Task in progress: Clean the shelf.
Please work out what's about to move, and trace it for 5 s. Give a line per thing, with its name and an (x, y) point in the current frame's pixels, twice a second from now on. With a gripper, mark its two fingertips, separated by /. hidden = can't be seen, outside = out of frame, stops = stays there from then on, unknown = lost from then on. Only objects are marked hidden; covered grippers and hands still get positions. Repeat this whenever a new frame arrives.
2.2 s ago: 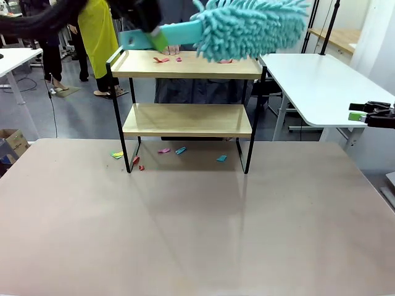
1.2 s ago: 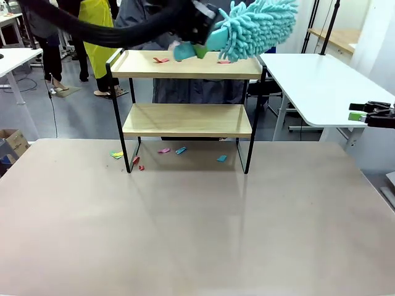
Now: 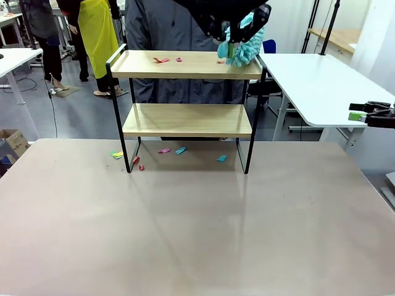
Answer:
teal microfiber duster: (242, 39) (240, 46) (237, 52) (217, 52) (170, 51) (121, 52) (108, 47) (122, 41) (161, 27) (185, 53) (151, 114)
twisted red paper scrap: (161, 60) (161, 60) (161, 60) (161, 60) (161, 60) hidden (122, 123) (141, 161) (144, 169) (144, 169) hidden
red paper strip: (225, 62) (224, 62) (223, 62) hidden hidden hidden (142, 117) stops
small pink paper scrap: (179, 60) (179, 60) (179, 60) (179, 60) hidden hidden hidden (122, 64) (122, 64) hidden hidden
robot's left gripper: (231, 55)/(225, 54) (232, 65)/(226, 64) (234, 68)/(228, 67) (212, 71)/(206, 70) (162, 68)/(156, 66) (102, 71)/(95, 68) (91, 57)/(84, 53) (103, 56)/(96, 52) (127, 33)/(120, 30) (121, 64)/(118, 62) (80, 116)/(79, 113)

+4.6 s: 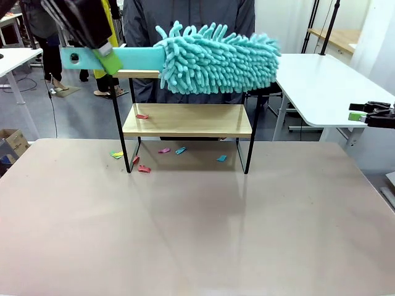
teal microfiber duster: (188, 60) (142, 128) (109, 174) (102, 183) (102, 183) (102, 183) (102, 183) (102, 183) (102, 183) (109, 180) (145, 171)
robot's left gripper: (115, 72)/(112, 70) (69, 124)/(68, 121) (21, 155)/(22, 150) (19, 158)/(21, 154) (19, 157)/(21, 153) (19, 157)/(21, 153) (19, 157)/(21, 153) (19, 157)/(21, 153) (19, 157)/(21, 153) (19, 158)/(21, 153) (75, 161)/(73, 157)

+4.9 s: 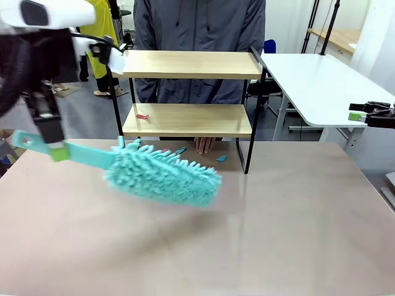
teal microfiber duster: (136, 168) (183, 180) (203, 182) (204, 176) (209, 168) (218, 166) (227, 163) (231, 166) (228, 171) (213, 170) (177, 170)
robot's left gripper: (56, 157)/(55, 154) (139, 180)/(136, 177) (157, 191)/(154, 188) (169, 187)/(164, 185) (196, 190)/(191, 189) (218, 190)/(213, 190) (224, 188)/(220, 188) (235, 189)/(231, 190) (235, 199)/(231, 199) (218, 195)/(214, 196) (180, 196)/(176, 197)

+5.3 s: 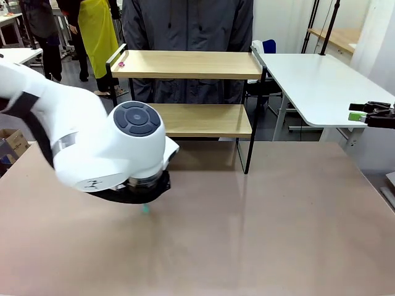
teal microfiber duster: (151, 173) (141, 168) (151, 162) (168, 158) (196, 158) (173, 167) (120, 186) (96, 190) (91, 191) stops
robot's left gripper: (150, 198)/(146, 198) (132, 193)/(128, 193) (143, 186)/(138, 186) (155, 182)/(150, 182) (169, 177)/(165, 175) (132, 180)/(130, 178) (45, 192)/(44, 188) (5, 189)/(5, 184) stops

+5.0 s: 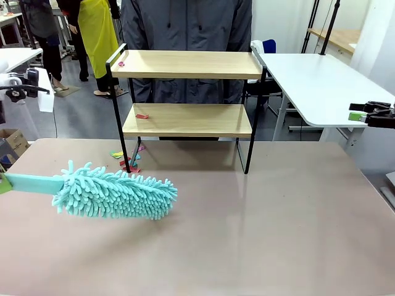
teal microfiber duster: (90, 192) (114, 173) (163, 160) (194, 173) (194, 176) (205, 165) stops
robot's left gripper: (4, 189)/(4, 184) (37, 176)/(36, 172) (87, 163)/(87, 159) (119, 174)/(120, 170) (116, 175)/(117, 171) (127, 166)/(127, 162) (134, 170)/(135, 166) (132, 169)/(133, 165) stops
robot's right gripper: (351, 109)/(351, 116) (339, 85)/(348, 93) (309, 91)/(329, 91) (292, 108)/(309, 109) (291, 110)/(309, 111) (283, 129)/(297, 139) (282, 147)/(292, 163) (275, 154)/(285, 171) (256, 160)/(266, 177) (247, 160)/(253, 170) (246, 161)/(251, 170)

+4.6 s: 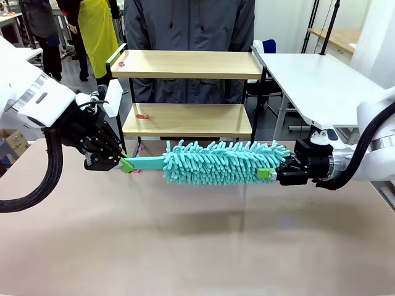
teal microfiber duster: (206, 163) (205, 163) (205, 163) (205, 163) (205, 164) (205, 164) (216, 108) (287, 53) (356, 19) (359, 59) (348, 104)
robot's left gripper: (131, 169)/(132, 165) (131, 169)/(132, 165) (131, 169)/(132, 165) (125, 173)/(130, 147) (107, 142)/(111, 119) (38, 134)/(51, 109) (50, 133)/(62, 109) stops
robot's right gripper: (248, 160)/(254, 170) (246, 162)/(250, 169) (246, 164)/(248, 167) (246, 164)/(248, 167) (246, 164)/(248, 167) (246, 164)/(248, 167) (258, 123)/(259, 127) (330, 32)/(329, 34) outside (390, 76)/(386, 76) (366, 115)/(362, 115)

